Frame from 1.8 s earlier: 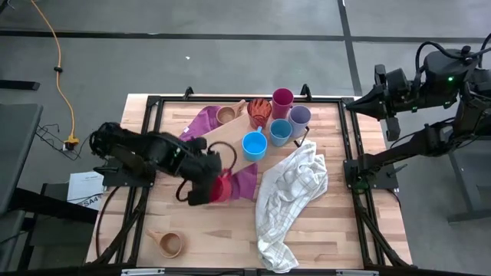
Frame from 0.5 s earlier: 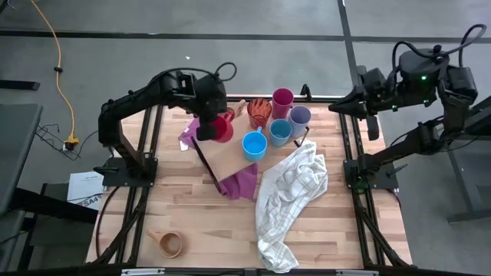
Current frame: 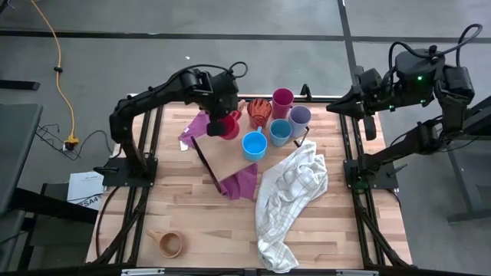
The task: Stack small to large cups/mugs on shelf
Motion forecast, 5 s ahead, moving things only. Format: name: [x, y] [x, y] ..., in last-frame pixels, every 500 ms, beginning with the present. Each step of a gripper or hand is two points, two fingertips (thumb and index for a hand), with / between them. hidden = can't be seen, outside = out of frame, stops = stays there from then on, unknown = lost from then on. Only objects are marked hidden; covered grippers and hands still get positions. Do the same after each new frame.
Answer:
robot's left gripper: [224, 114]/[224, 115] [228, 113]/[228, 113] [231, 112]/[231, 112] [233, 113]/[233, 113] [233, 111]/[233, 112] [234, 110]/[235, 114] [236, 110]/[236, 114] [236, 102]/[236, 106] [214, 128]/[212, 133] [188, 184]/[186, 189] [184, 221]/[182, 226]

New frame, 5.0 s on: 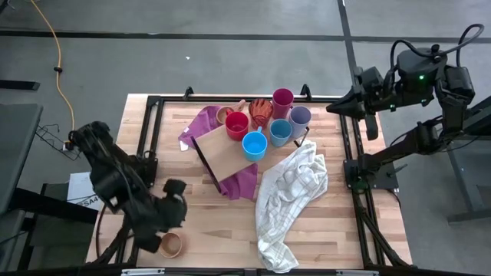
wooden cup with handle: [168, 244] [168, 244] [168, 244] [168, 244] [168, 244] [168, 244] [168, 244] [168, 247] [169, 250] [170, 249] [177, 235]
robot's left gripper: [184, 221]/[182, 226] [177, 241]/[175, 246] [172, 231]/[171, 236] [163, 232]/[162, 237] [168, 228]/[167, 232] [173, 231]/[172, 235] [172, 232]/[171, 236] [175, 233]/[173, 237] [175, 238]/[174, 241] [175, 239]/[175, 240] [185, 225]/[185, 225]
robot's right gripper: [326, 110]/[326, 110] [326, 99]/[326, 99] [335, 104]/[335, 104] [335, 106]/[335, 106] [333, 106]/[333, 106] [334, 108]/[334, 108] [334, 110]/[334, 110] stops

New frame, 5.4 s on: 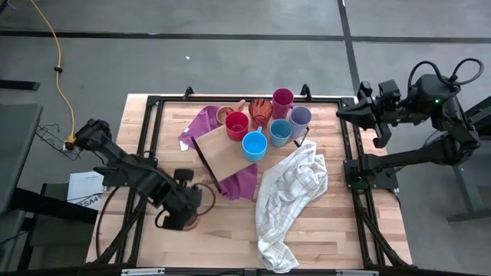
wooden cup with handle: [186, 217] [189, 196] [193, 175] [201, 152] [206, 138] [210, 139] stops
robot's left gripper: [191, 203]/[191, 204] [197, 167]/[197, 167] [195, 161]/[195, 161] [198, 134]/[198, 134] [208, 123]/[208, 123] [212, 127]/[212, 127] [211, 124]/[211, 124] [211, 127]/[211, 128] stops

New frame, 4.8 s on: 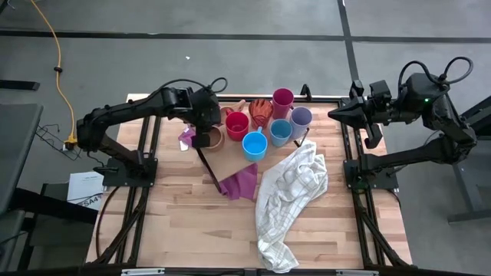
human hand: outside outside outside outside outside outside outside [173, 268]/[169, 260] [178, 265]/[174, 256] [185, 265]/[182, 256] [193, 268]/[189, 259]
robot's left gripper: [213, 126]/[213, 127] [213, 125]/[213, 128] [215, 125]/[215, 129] [216, 126]/[215, 130] [213, 110]/[213, 114] [208, 87]/[209, 90] [211, 86]/[211, 89] [211, 83]/[211, 86] [213, 88]/[214, 90] [216, 94]/[217, 97] [220, 103]/[221, 105]
robot's right gripper: [327, 114]/[327, 114] [327, 114]/[327, 114] [327, 114]/[327, 114] [327, 115]/[327, 115] [327, 115]/[327, 115] [327, 111]/[327, 111] [315, 79]/[315, 79] [302, 68]/[302, 68] [299, 64]/[299, 64] stops

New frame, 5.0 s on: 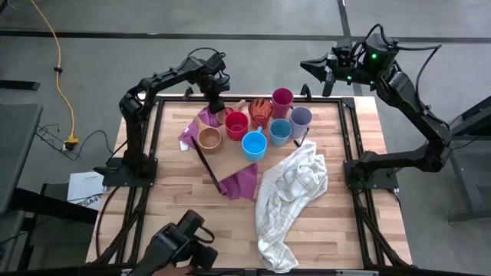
wooden cup with handle: [229, 113] [229, 113] [229, 113] [229, 113] [229, 113] [229, 113] [229, 113] [229, 113] [228, 114] [229, 109] [227, 97]
human hand: [193, 268]/[189, 259] [195, 268]/[192, 260] [197, 266]/[193, 258] [197, 266]/[194, 259] [199, 267]/[195, 259] [200, 267]/[196, 259] [201, 266]/[197, 258] [198, 265]/[195, 258] [195, 265]/[194, 258] [193, 261]/[191, 253] [189, 257]/[187, 249]
robot's left gripper: [220, 103]/[221, 105] [222, 106]/[223, 108] [223, 106]/[224, 108] [223, 106]/[224, 108] [221, 104]/[223, 110] [222, 104]/[224, 110] [222, 106]/[224, 111] [223, 107]/[224, 111] [223, 108]/[223, 108] [222, 105]/[223, 105] [222, 86]/[222, 86]

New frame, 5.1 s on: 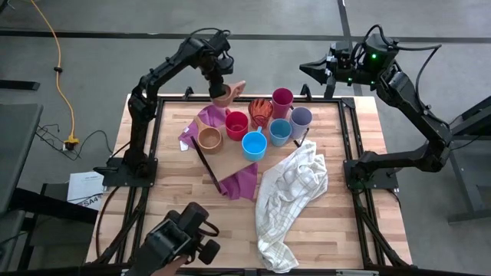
wooden cup with handle: [226, 94] [226, 83] [219, 77] [213, 90] [206, 105] [209, 136] [213, 152] [218, 154] [221, 155] [224, 156] [226, 156]
robot's left gripper: [221, 85]/[221, 85] [218, 73]/[218, 73] [210, 67]/[210, 67] [202, 78]/[202, 79] [196, 95]/[196, 95] [200, 125]/[200, 125] [203, 144]/[203, 144] [205, 151]/[205, 151] [208, 151]/[209, 151] [212, 152]/[212, 152] [213, 153]/[214, 153]
robot's right gripper: [300, 67]/[300, 67] [300, 69]/[300, 69] [300, 69]/[300, 69] [299, 73]/[299, 73] [299, 72]/[299, 72] [299, 79]/[299, 79] [299, 84]/[299, 84] [299, 86]/[299, 86] stops

